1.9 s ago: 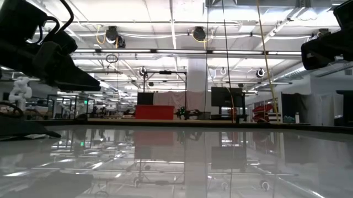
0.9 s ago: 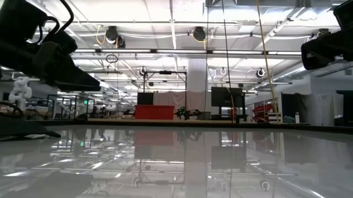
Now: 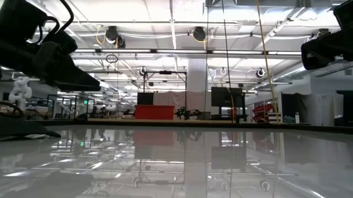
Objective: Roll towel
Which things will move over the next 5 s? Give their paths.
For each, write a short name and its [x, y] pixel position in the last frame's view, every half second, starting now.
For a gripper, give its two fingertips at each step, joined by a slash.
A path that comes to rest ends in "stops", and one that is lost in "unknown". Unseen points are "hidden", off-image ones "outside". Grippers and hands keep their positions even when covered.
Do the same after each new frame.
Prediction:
robot's left gripper: [100, 89]/[99, 84] [100, 89]/[99, 84] [100, 89]/[99, 84] [100, 89]/[99, 84] [100, 89]/[99, 84] [100, 89]/[99, 84] [100, 89]/[98, 84] [101, 88]/[99, 84] [102, 84]/[101, 79] [106, 74]/[105, 67] [109, 37]/[107, 24]

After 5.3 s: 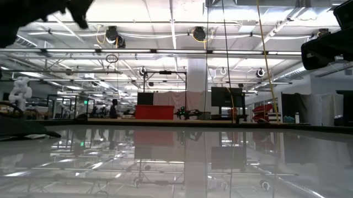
dark green towel: [14, 129] [14, 129] [14, 129] [15, 129] [33, 127] [127, 109] [256, 89] [243, 107] [245, 110] [248, 112] [251, 114]
robot's left gripper: outside outside [92, 51]/[72, 35] [56, 128]/[27, 127] [53, 141]/[51, 141] [184, 21]/[184, 21] outside [198, 17]/[198, 17] [197, 34]/[198, 34] [199, 37]/[199, 37] [195, 41]/[195, 41]
robot's right gripper: [320, 42]/[306, 47] [320, 42]/[306, 47] [320, 42]/[306, 47] [320, 42]/[306, 47] [320, 42]/[306, 47] [312, 30]/[301, 39] [312, 34]/[299, 44] [322, 40]/[295, 53] [305, 73]/[284, 75] [274, 116]/[257, 107] [260, 129]/[256, 126]

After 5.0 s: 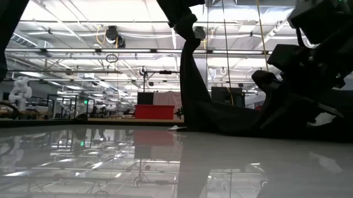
dark green towel: [251, 114] [251, 100] [240, 69] [221, 50] [221, 79] [221, 108] [220, 123] [218, 129] [216, 134] [215, 137] [215, 137]
robot's left gripper: [195, 41]/[195, 41] [181, 40]/[181, 41] outside outside outside [118, 65]/[118, 65] [100, 86]/[87, 88] [154, 65]/[146, 67] [181, 70]/[179, 69] [190, 84]/[186, 83] [199, 111]/[194, 119]
robot's right gripper: [260, 129]/[256, 126] [249, 58]/[249, 58] outside outside outside outside outside [331, 71]/[303, 74] [263, 90]/[254, 89] [250, 104]/[245, 102] [245, 127]/[241, 125]

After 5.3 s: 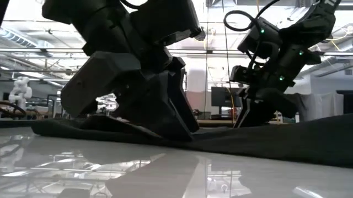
dark green towel: [215, 137] [212, 140] [204, 141] [196, 142] [196, 142] [201, 141] [207, 140] [212, 140] [210, 145] [210, 151] [210, 151]
robot's left gripper: [195, 131]/[189, 145] [187, 117]/[175, 137] [178, 109]/[163, 131] [181, 80]/[167, 98] [159, 95]/[151, 112] [164, 113]/[160, 127] [173, 123]/[170, 135] [158, 124]/[150, 136] [143, 122]/[132, 133] [147, 90]/[139, 99] [154, 48]/[147, 51]
robot's right gripper: [241, 134]/[238, 131] [237, 133]/[235, 131] [237, 134]/[237, 132] [240, 133]/[240, 132] [239, 112]/[239, 112] [258, 99]/[254, 102] [303, 103]/[292, 107] [340, 141]/[324, 142] outside/[331, 154] outside/[336, 117] [320, 57]/[299, 66]

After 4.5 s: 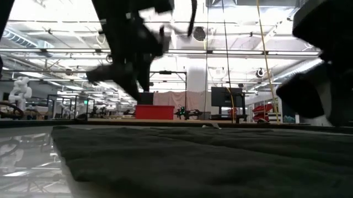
dark green towel: [210, 151] [210, 151] [210, 151] [210, 151] [208, 151] [192, 147] [180, 144] stops
robot's left gripper: [147, 90]/[139, 99] [154, 48]/[147, 51] [176, 51]/[162, 44] [206, 23]/outside [129, 131]/[105, 144] [90, 139]/[64, 151] [107, 83]/[89, 90] [70, 75]/[27, 75] outside outside outside
robot's right gripper: outside/[336, 117] [320, 57]/[299, 66] [307, 107]/[295, 107] outside/[348, 117] outside/[348, 129] outside outside/[343, 115] outside outside outside outside

